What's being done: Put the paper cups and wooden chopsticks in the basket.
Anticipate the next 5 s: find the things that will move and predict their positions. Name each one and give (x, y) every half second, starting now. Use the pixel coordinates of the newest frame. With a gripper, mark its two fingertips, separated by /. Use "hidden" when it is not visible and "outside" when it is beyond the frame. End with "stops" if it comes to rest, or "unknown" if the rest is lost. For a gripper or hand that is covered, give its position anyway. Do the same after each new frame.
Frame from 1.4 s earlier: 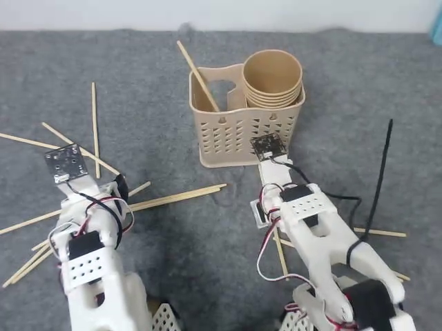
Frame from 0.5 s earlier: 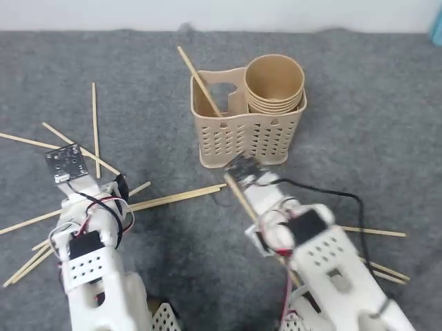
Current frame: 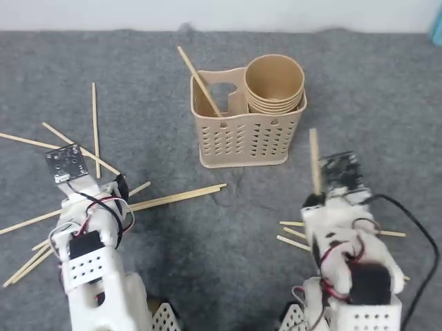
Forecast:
wooden chopstick: (318, 201) (344, 209) (371, 217) (383, 217) (385, 210) (388, 203) (389, 207) (382, 197) (341, 131) (300, 66) (264, 31)
right gripper: (313, 194)/(321, 194) (344, 194)/(351, 195) (374, 193)/(381, 196) (388, 191)/(394, 193) (390, 187)/(397, 189) (395, 182)/(401, 185) (398, 177)/(404, 179) (393, 160)/(400, 163) (359, 99)/(369, 102) (325, 39)/(338, 41) (283, 5)/(295, 5)

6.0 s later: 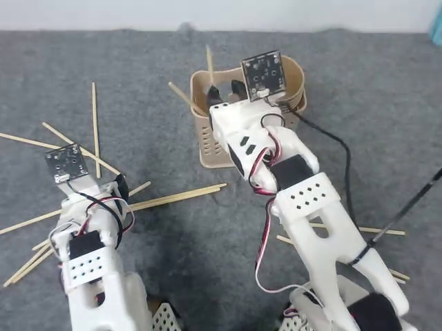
wooden chopstick: (213, 95) (209, 92) (205, 89) stops
left gripper: (110, 181)/(121, 175) (110, 181)/(121, 175) (110, 181)/(121, 175) (110, 181)/(121, 175) (96, 185)/(108, 179) (65, 157)/(84, 148) (37, 124)/(63, 114) (37, 113)/(63, 105) (56, 111)/(80, 105) (76, 110)/(97, 106) (86, 111)/(100, 108)
right gripper: (213, 87)/(235, 81) (274, 142)/(300, 137) (321, 193)/(348, 190) (321, 208)/(342, 207) (332, 211)/(349, 213) stops

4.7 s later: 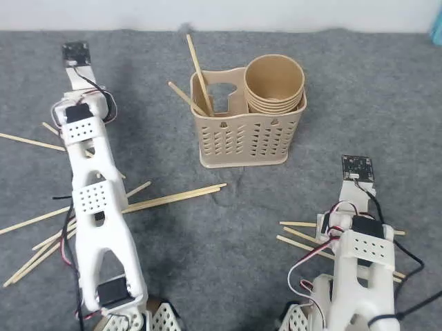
wooden chopstick: (95, 130) hidden hidden (84, 126) (98, 134) (108, 125) (107, 117) (122, 72) hidden hidden (199, 67)
wooden chopstick: (84, 150) (82, 154) (75, 160) (65, 167) (61, 170) stops
left gripper: (83, 110)/(102, 106) (89, 112)/(99, 110) (87, 108)/(93, 107) (79, 101)/(85, 99) (90, 90)/(97, 89) (99, 66)/(106, 64) (93, 65)/(102, 64) (107, 34)/(115, 34) (160, 0)/(169, 0) (204, 0)/(213, 0) (196, 36)/(205, 37)

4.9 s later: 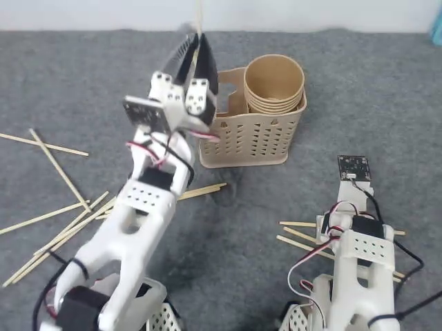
wooden chopstick: (198, 61) (202, 92) (201, 89) stops
wooden chopstick: (61, 170) (61, 170) (61, 170) (61, 170) (61, 170) (61, 170) (61, 170) (61, 170) (61, 170) (61, 173) (39, 165)
left gripper: (196, 33)/(203, 33) (194, 49)/(211, 50) (119, 54)/(151, 48) (35, 62)/(51, 49) (4, 81)/(8, 65) (9, 106)/(23, 90) (15, 131)/(37, 116) (24, 141)/(42, 130) (33, 145)/(41, 139) (32, 143)/(38, 139) (6, 137)/(11, 132)

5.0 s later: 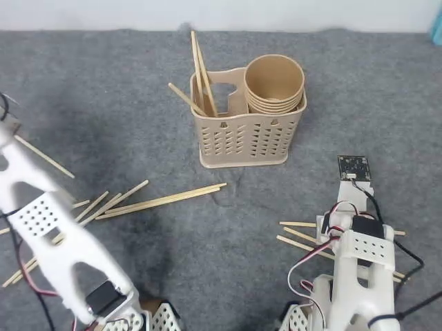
wooden chopstick: (202, 112) (202, 112) (202, 112) (202, 112) (202, 112) (202, 112) (202, 112) (202, 111) (203, 108) (203, 104) (203, 103)
wooden chopstick: (39, 165) hidden hidden (43, 159) (85, 126) (146, 68) (190, 46) (210, 52) (212, 70) (215, 87) (215, 94)
left gripper: (6, 137)/(11, 132) (0, 137)/(0, 132) (0, 124)/(1, 120) (13, 116)/(19, 112) (57, 76)/(68, 70) (114, 22)/(124, 20) (163, 0)/(172, 0) (188, 10)/(199, 10) (183, 36)/(201, 37) (178, 62)/(203, 63) (70, 93)/(94, 85)

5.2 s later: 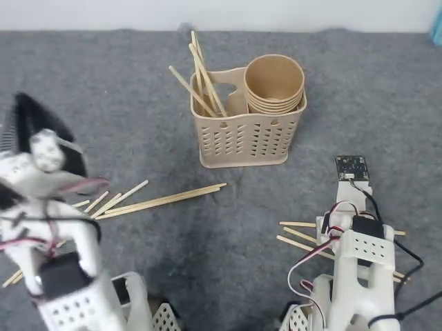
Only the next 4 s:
wooden chopstick: hidden (34, 149) (34, 149) (34, 149) (34, 149) (36, 151) (45, 163) (56, 174) (67, 186)
left gripper: (0, 107)/(20, 93) (0, 131)/(0, 110) (0, 131)/(0, 114) (0, 135)/(14, 119) (5, 141)/(22, 127) (18, 147)/(28, 139) (31, 154)/(37, 150) (43, 160)/(49, 156) (54, 166)/(60, 162)

